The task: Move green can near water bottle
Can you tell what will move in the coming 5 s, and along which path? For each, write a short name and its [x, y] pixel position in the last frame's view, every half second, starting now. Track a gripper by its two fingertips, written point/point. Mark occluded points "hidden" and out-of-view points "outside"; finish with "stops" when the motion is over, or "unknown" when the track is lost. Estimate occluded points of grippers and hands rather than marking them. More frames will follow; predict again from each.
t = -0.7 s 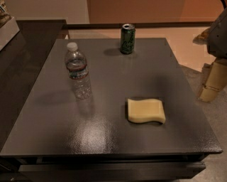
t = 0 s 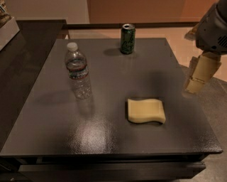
green soda can: [128, 39] [128, 39] [128, 39] [128, 39] [128, 39] [128, 39] [128, 39] [128, 39] [128, 39] [128, 39] [122, 43]
robot gripper: [187, 95]/[186, 37] [165, 77]/[175, 29] [149, 63]/[166, 25] [136, 52]/[158, 22] [126, 48]/[147, 23] [118, 45]/[137, 24] [117, 43]/[132, 25] [117, 42]/[129, 27] [120, 39]/[128, 28] [122, 38]/[128, 30] [117, 43]/[123, 33]

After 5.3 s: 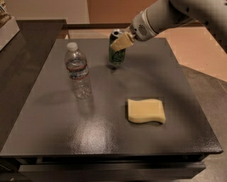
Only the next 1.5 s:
green soda can: [117, 47] [109, 55] [102, 65] [99, 72]
robot gripper: [112, 47]/[119, 36] [106, 57]/[111, 43] [99, 66]/[104, 52] [96, 74]/[101, 58]

